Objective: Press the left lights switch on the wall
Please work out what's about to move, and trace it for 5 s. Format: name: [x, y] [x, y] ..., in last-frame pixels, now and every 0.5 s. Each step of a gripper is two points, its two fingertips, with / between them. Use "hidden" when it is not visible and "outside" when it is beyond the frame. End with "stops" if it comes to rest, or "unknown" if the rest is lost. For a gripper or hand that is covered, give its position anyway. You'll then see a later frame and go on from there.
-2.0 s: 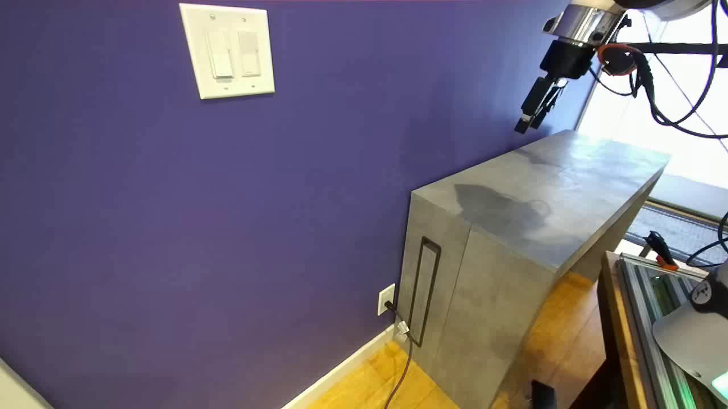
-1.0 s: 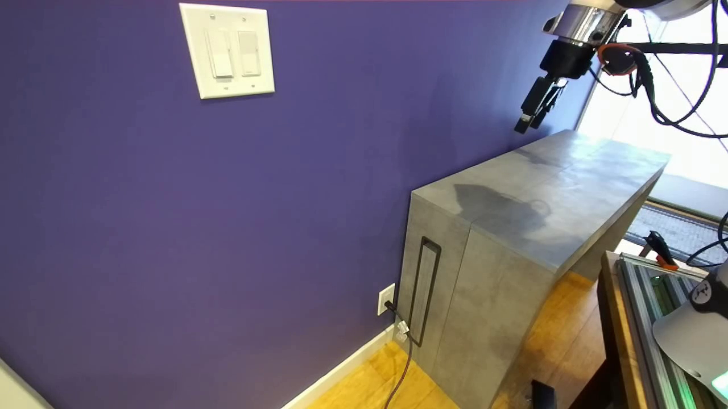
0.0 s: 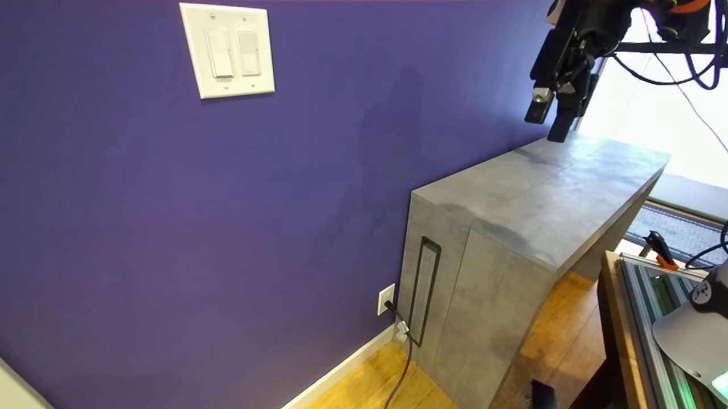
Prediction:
gripper: [553, 141]/[532, 125] [499, 122]/[468, 74] [435, 131]/[398, 69] [419, 132]/[380, 72] [387, 125]/[346, 55] [332, 98]/[299, 19] [305, 108]/[282, 40] [284, 118]/[263, 56] [283, 117]/[261, 54] [264, 108]/[241, 44] [252, 108]/[230, 48]

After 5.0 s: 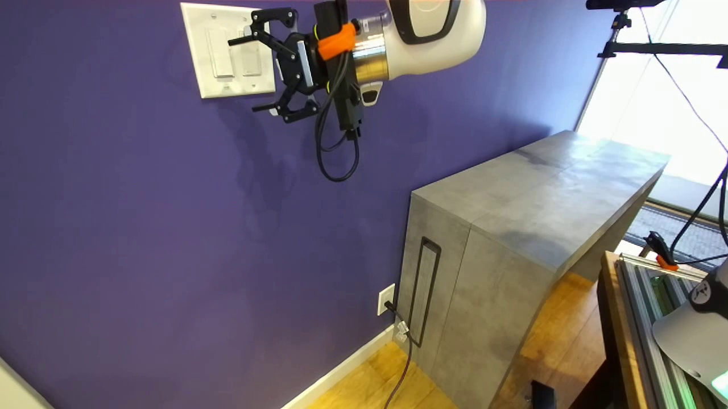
gripper: [252, 108]/[230, 48] [254, 106]/[233, 47] [250, 104]/[229, 45] [248, 107]/[226, 49] [250, 115]/[228, 59] [241, 97]/[220, 37] [239, 95]/[219, 35] [241, 98]/[220, 39] [254, 85]/[223, 22] [302, 90]/[263, 38] [344, 83]/[306, 50]

